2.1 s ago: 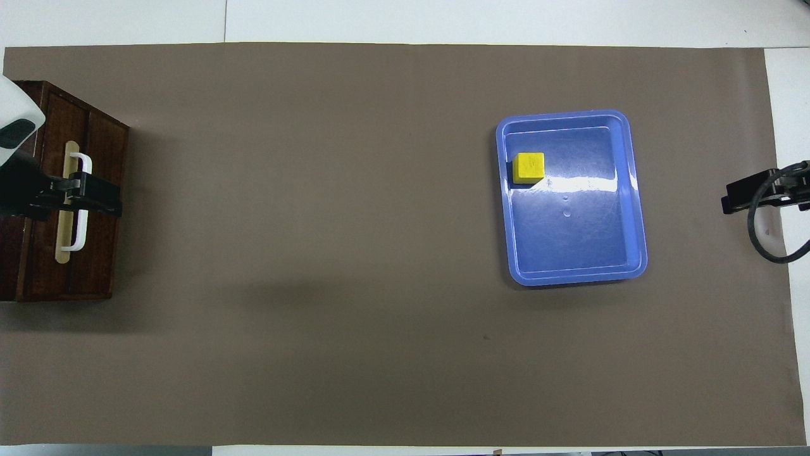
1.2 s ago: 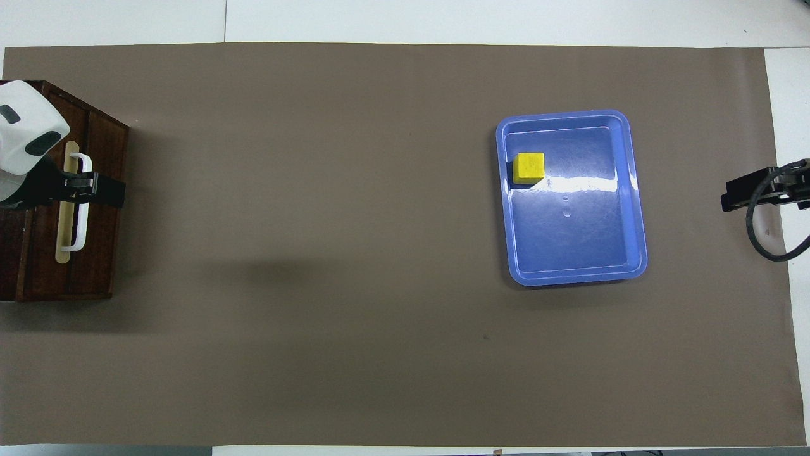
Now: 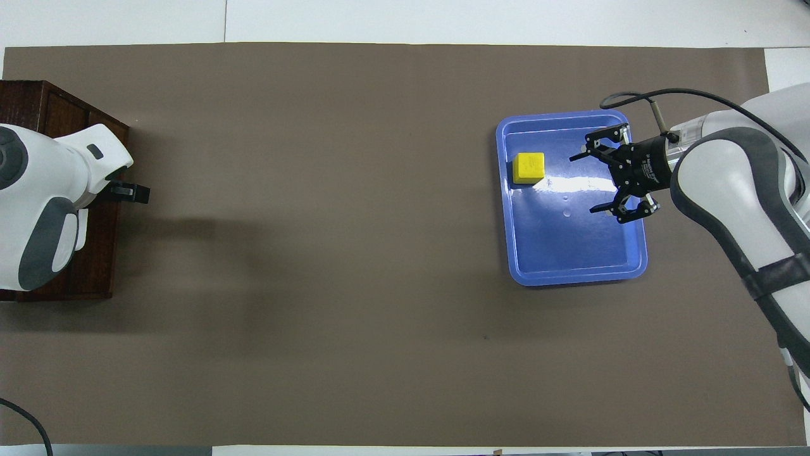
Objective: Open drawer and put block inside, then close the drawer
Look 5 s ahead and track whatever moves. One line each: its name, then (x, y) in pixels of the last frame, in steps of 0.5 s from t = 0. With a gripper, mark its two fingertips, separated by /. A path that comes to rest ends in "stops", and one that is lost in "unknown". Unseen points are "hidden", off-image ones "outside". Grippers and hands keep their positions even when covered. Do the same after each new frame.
wooden drawer with white handle: (25, 193) (67, 193) (97, 193) stops
robot's left gripper: (135, 192)/(79, 184) (183, 188)/(129, 184) (236, 191)/(184, 189) (225, 179)/(165, 189) (253, 192)/(192, 228) (267, 187)/(236, 243) (279, 162)/(274, 219) (292, 160)/(296, 215) (294, 162)/(298, 217) stops
robot's right gripper: (591, 206)/(572, 159) (562, 197)/(554, 150) (556, 198)/(548, 153) (547, 197)/(541, 154) (541, 198)/(534, 155) stops

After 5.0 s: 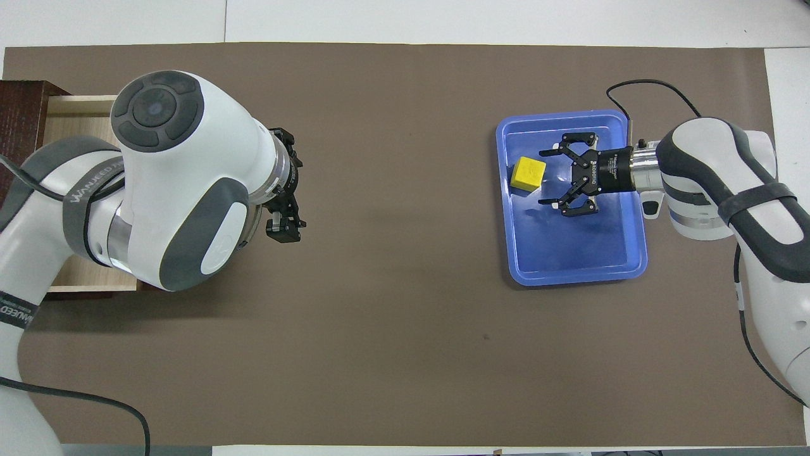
yellow block: (528, 174) (528, 174) (528, 174) (527, 167) (512, 152) (430, 138) (378, 155) stops
robot's left gripper: (296, 165)/(299, 220) (297, 166)/(300, 221) (297, 167)/(301, 221) (297, 168)/(300, 222) (296, 168)/(300, 222) (304, 146)/(309, 202) (340, 134)/(348, 188) (363, 131)/(370, 183) (371, 142)/(374, 173) stops
robot's right gripper: (538, 200)/(539, 156) (531, 200)/(531, 157) (533, 199)/(533, 157) (529, 191)/(529, 165) (524, 158)/(526, 130) (416, 156)/(416, 125) (383, 171)/(383, 140) (379, 174)/(379, 143) (381, 172)/(381, 141) (381, 172)/(381, 141) (388, 177)/(391, 124)

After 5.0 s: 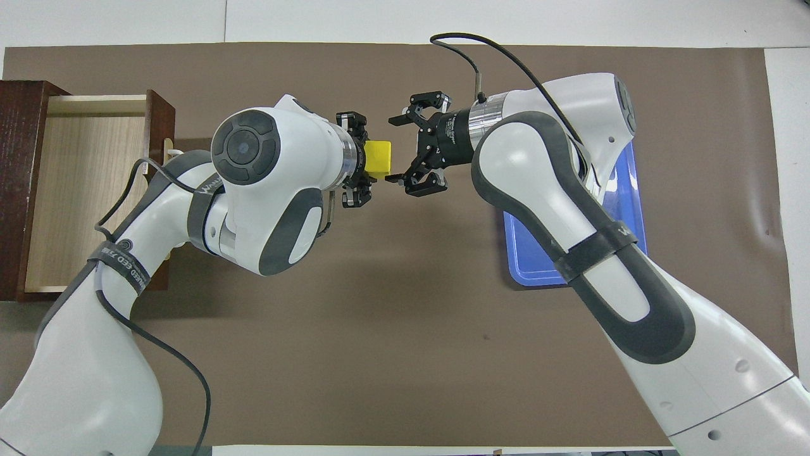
yellow block: (376, 157) (197, 144) (93, 176) (110, 210) (121, 223) (119, 223) hidden hidden hidden hidden hidden
wooden drawer with white handle: (97, 193) (97, 193) (97, 193) (97, 193) (97, 193) (96, 193) (61, 193) (25, 193) stops
robot's left gripper: (367, 144)/(369, 176) (195, 129)/(195, 165) (73, 159)/(73, 194) (115, 202)/(116, 234) (116, 160)/(118, 217) (188, 173)/(185, 224) (105, 164)/(104, 216) (63, 174)/(54, 226) (103, 164)/(74, 217) (110, 210)/(43, 237) (124, 220)/(57, 233)
robot's right gripper: (389, 176)/(392, 124) (472, 157)/(472, 102) (590, 181)/(559, 133) (716, 182)/(657, 167) (793, 211)/(721, 210) (782, 217)/(713, 218) (781, 214)/(712, 213) (783, 203)/(713, 202) stops

